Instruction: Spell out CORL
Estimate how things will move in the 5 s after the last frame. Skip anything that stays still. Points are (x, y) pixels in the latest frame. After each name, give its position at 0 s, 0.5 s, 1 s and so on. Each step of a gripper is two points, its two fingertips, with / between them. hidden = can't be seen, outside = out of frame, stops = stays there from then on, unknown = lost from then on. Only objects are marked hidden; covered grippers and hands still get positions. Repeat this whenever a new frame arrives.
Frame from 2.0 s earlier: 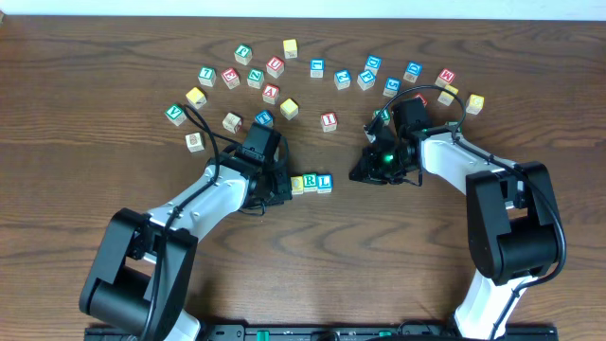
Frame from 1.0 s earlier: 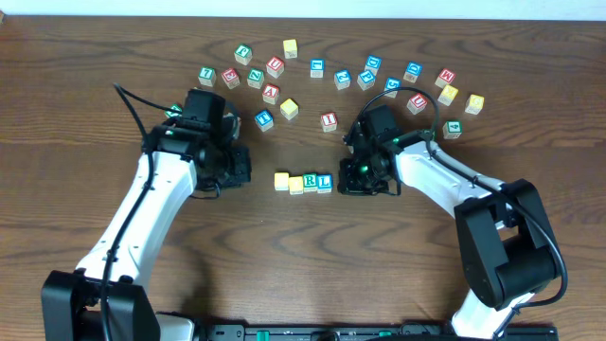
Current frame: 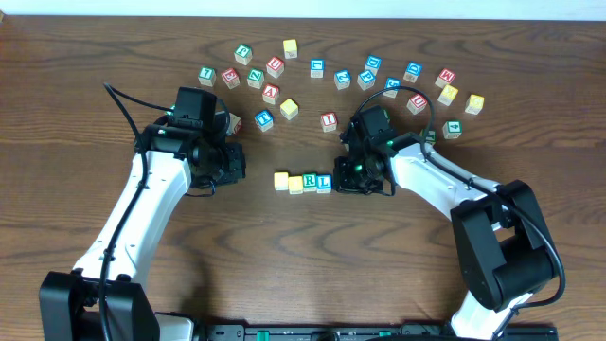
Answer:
robot's right gripper: (333, 186)/(336, 186) (330, 186)/(332, 186) (335, 176)/(336, 176) (322, 139)/(323, 139) (307, 157)/(308, 157) (302, 167)/(304, 167) (303, 172)/(304, 172) (303, 173)/(304, 172) (295, 160)/(298, 160) (283, 152)/(283, 152) (279, 154)/(279, 154)

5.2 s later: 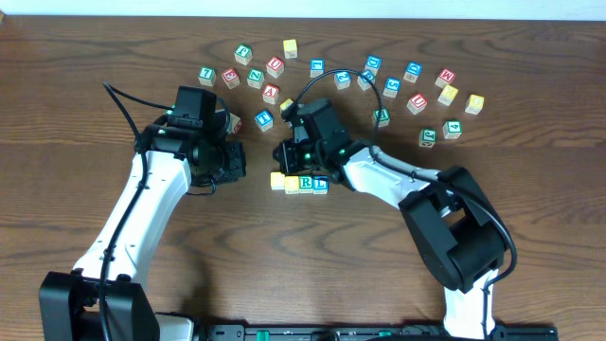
robot's left gripper: (235, 169)/(237, 169) (235, 169)/(237, 169) (235, 169)/(237, 169) (235, 169)/(237, 168) (235, 169)/(237, 168) (235, 168)/(237, 168) (236, 164)/(237, 164) (236, 163)/(237, 163) (246, 176)/(248, 176) (255, 175)/(257, 175) (261, 173)/(262, 173)
robot's right gripper: (274, 156)/(274, 156) (270, 162)/(270, 162) (270, 165)/(270, 165) (270, 168)/(270, 168) (271, 169)/(271, 169) (272, 168)/(272, 168) (290, 146)/(290, 146) (344, 141)/(345, 141) (352, 165)/(353, 165) stops

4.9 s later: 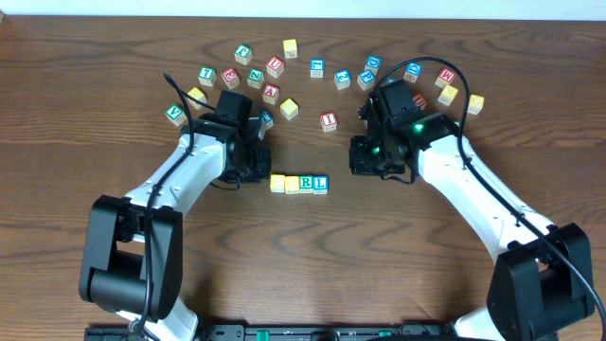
robot's left gripper: (261, 173)/(262, 173) (260, 177)/(262, 177) (264, 177)/(266, 177) (271, 180)/(272, 180) (271, 181)/(273, 181) (210, 136)/(219, 135) (104, 140)/(156, 122) stops
robot's right gripper: (352, 164)/(354, 165) (353, 164)/(355, 164) (353, 164)/(355, 164) (353, 164)/(355, 164) (353, 163)/(354, 163) (377, 138)/(391, 139) (418, 109)/(465, 118) (434, 110)/(484, 118) (437, 108)/(491, 114) (439, 129)/(497, 119) (434, 184)/(490, 175)

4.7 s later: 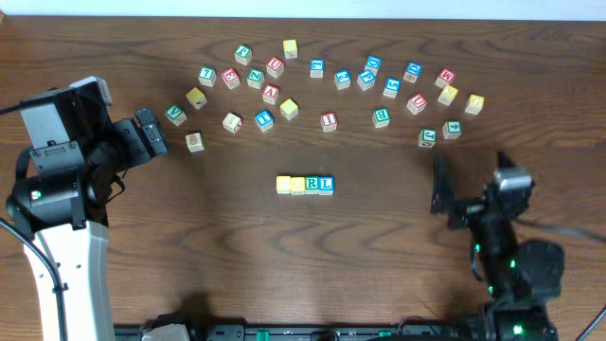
robot's left gripper: (103, 141)/(155, 122) (103, 141)/(155, 123) (103, 141)/(155, 123) (103, 141)/(155, 123) (104, 141)/(157, 123) (104, 133)/(167, 129) (137, 184)/(193, 182) (145, 196)/(197, 193) stops
robot's right gripper: (436, 162)/(493, 152) (430, 189)/(483, 181) (424, 197)/(474, 189) stops

